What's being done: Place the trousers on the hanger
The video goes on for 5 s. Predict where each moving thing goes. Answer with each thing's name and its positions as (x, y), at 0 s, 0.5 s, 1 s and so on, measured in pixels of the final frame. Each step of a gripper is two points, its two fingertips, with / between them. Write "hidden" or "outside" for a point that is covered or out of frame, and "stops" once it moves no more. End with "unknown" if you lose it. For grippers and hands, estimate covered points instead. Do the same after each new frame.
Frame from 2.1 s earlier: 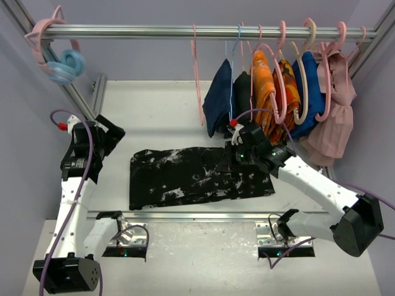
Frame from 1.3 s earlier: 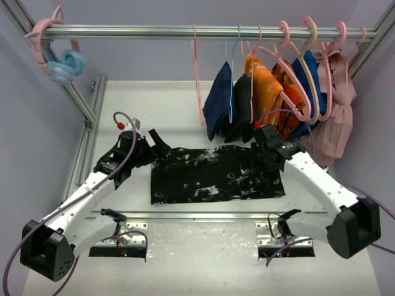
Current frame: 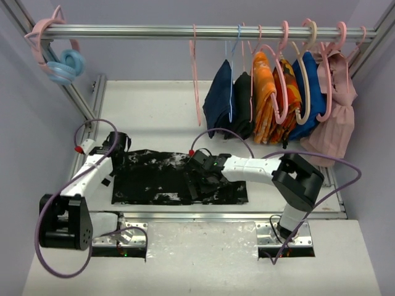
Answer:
black and white patterned trousers: (178, 178) (170, 178) (170, 178) (170, 178) (170, 178) (169, 179) (176, 179) (189, 183) (199, 186) (191, 188) (179, 188)
left gripper: (105, 185)/(126, 171) (117, 139)/(135, 155) (127, 137)/(145, 157) (134, 138)/(152, 159) (135, 138)/(154, 160) (134, 137)/(154, 157) (135, 136)/(153, 157) (140, 135)/(156, 155) (148, 139)/(160, 156) (122, 179)/(140, 168) (115, 145)/(138, 155)
right gripper: (194, 198)/(218, 191) (207, 180)/(221, 179) (209, 183)/(224, 181) (210, 184)/(225, 182) (215, 183)/(223, 182) (213, 184)/(219, 183) (219, 184)/(225, 184) (232, 190)/(241, 190) (241, 201)/(262, 198) (230, 200)/(255, 188) (221, 196)/(246, 181)

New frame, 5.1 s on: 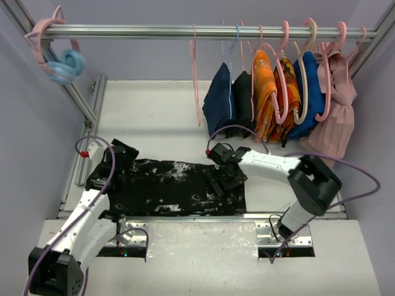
black and white patterned trousers: (177, 188) (180, 187) (180, 187) (180, 187) (180, 187) (179, 186) (181, 187) (185, 187) (185, 187) (187, 184) (187, 184)
left gripper: (115, 139)/(138, 152) (151, 145)/(159, 156) (133, 175)/(149, 160) (130, 172)/(138, 168) (131, 172)/(138, 168) (127, 165)/(135, 163) (115, 148)/(130, 151) (100, 126)/(126, 137) (107, 131)/(131, 148) (100, 129)/(126, 148) (101, 127)/(125, 149)
right gripper: (220, 195)/(244, 181) (223, 198)/(240, 191) (202, 195)/(214, 191) (207, 200)/(220, 196) (206, 200)/(220, 196) (206, 202)/(220, 197) (211, 199)/(225, 194) (218, 194)/(232, 189) (218, 183)/(238, 178) (220, 177)/(238, 172) (216, 184)/(229, 180)

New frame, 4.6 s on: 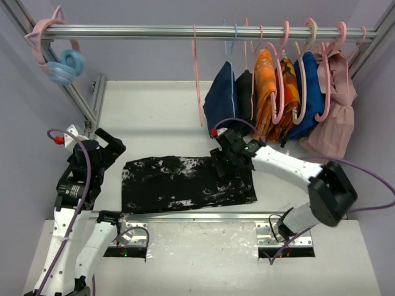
black and white patterned trousers: (187, 184) (187, 184) (187, 184) (187, 184) (187, 184) (187, 184) (187, 184) (187, 183) (186, 182) (181, 172) (188, 171)
thin pink wire hanger: (197, 77) (195, 77) (196, 77) (196, 77) (188, 73) (194, 75) (200, 116) (191, 168) (185, 174) (180, 162) (180, 161)
left gripper: (99, 128)/(125, 148) (101, 127)/(125, 149) (103, 127)/(126, 149) (103, 126)/(126, 148) (100, 128)/(124, 149) (107, 128)/(129, 149) (118, 155)/(139, 157) (117, 187)/(138, 168) (125, 180)/(134, 171) (125, 168)/(130, 163) (151, 164)/(154, 161)
right gripper: (220, 176)/(238, 171) (215, 186)/(228, 181) (208, 174)/(221, 185) (189, 112)/(196, 140) (190, 92)/(198, 117) (201, 103)/(207, 121) (216, 155)/(221, 163) (207, 198)/(211, 202) (186, 208)/(190, 209) (182, 199)/(187, 200) (181, 200)/(186, 201)

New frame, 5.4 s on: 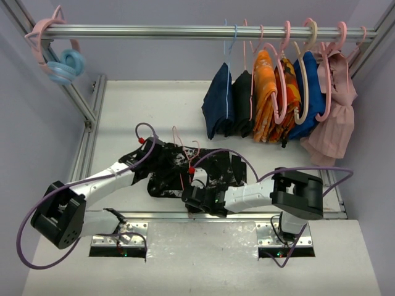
black and white patterned trousers: (197, 173) (211, 173) (210, 173) (210, 173) (210, 173) (210, 173) (209, 173) (209, 173) (206, 174) stops
thin pink wire hanger: (187, 166) (202, 166) (200, 166) (199, 168) (198, 168) (195, 169) (193, 169) (191, 169) (186, 170) (177, 166) (177, 171)
left gripper: (175, 168)/(178, 164) (197, 165)/(201, 163) (176, 128)/(191, 148) (179, 170)/(184, 173) (178, 176)/(184, 178) (176, 161)/(186, 173) (173, 147)/(188, 168) (168, 136)/(187, 157) (180, 148)/(186, 160) (180, 152)/(183, 158) (180, 157)/(182, 162)
right gripper: (187, 207)/(192, 208) (194, 207)/(199, 208) (195, 207)/(200, 208) (196, 209)/(201, 210) (195, 210)/(200, 211) (194, 210)/(199, 211) (192, 211)/(197, 211) (193, 212)/(198, 213) (192, 213)/(197, 214) (186, 215)/(193, 216) (198, 203)/(204, 206)

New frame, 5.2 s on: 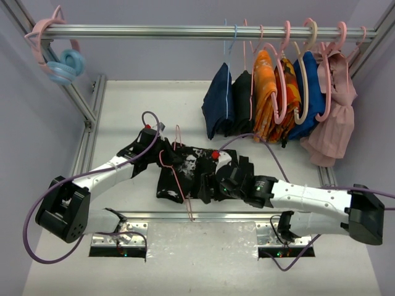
black and white patterned trousers: (204, 174) (204, 174) (207, 174) (214, 174) (213, 177) (202, 180) (204, 168) (207, 168) (210, 173) (195, 184) (189, 187)
thin pink wire hanger: (178, 172) (178, 172) (177, 172) (174, 172) (170, 176) (162, 176) (166, 175) (169, 175) (172, 177) (162, 183) (160, 197)
left gripper: (180, 159)/(181, 163) (180, 159)/(182, 163) (178, 160)/(180, 163) (174, 164)/(175, 167) (171, 172)/(172, 175) (161, 170)/(162, 174) (161, 169)/(161, 172) (164, 169)/(164, 172) (166, 172)/(165, 175) (156, 177)/(156, 181) (150, 189)/(149, 192)
right gripper: (202, 199)/(207, 203) (193, 191)/(201, 195) (195, 183)/(204, 187) (215, 175)/(221, 180) (228, 178)/(233, 183) (203, 177)/(209, 182) (186, 157)/(192, 164) (206, 164)/(214, 168) (222, 174)/(230, 176) (206, 185)/(216, 185) (196, 176)/(206, 178)

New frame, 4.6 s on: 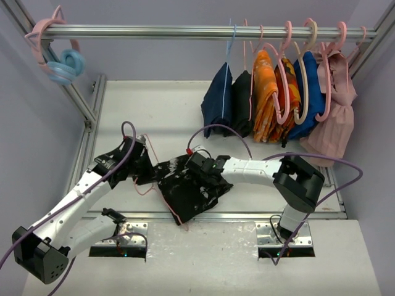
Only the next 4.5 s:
black and white patterned trousers: (191, 187) (190, 184) (193, 180) (196, 181) stops
thin pink wire hanger: (160, 184) (160, 198) (161, 199) (163, 199) (165, 198) stops
left gripper: (154, 179)/(153, 183) (151, 190)/(149, 193) (154, 191)/(153, 194) (159, 190)/(157, 193) (162, 189)/(160, 192) stops
right gripper: (201, 187)/(212, 187) (196, 169)/(205, 171) (204, 165)/(212, 166) (208, 170)/(216, 171) (207, 166)/(214, 170) (217, 169)/(223, 173) (212, 162)/(219, 166) (201, 163)/(211, 165) (189, 179)/(205, 175) (180, 191)/(196, 184)

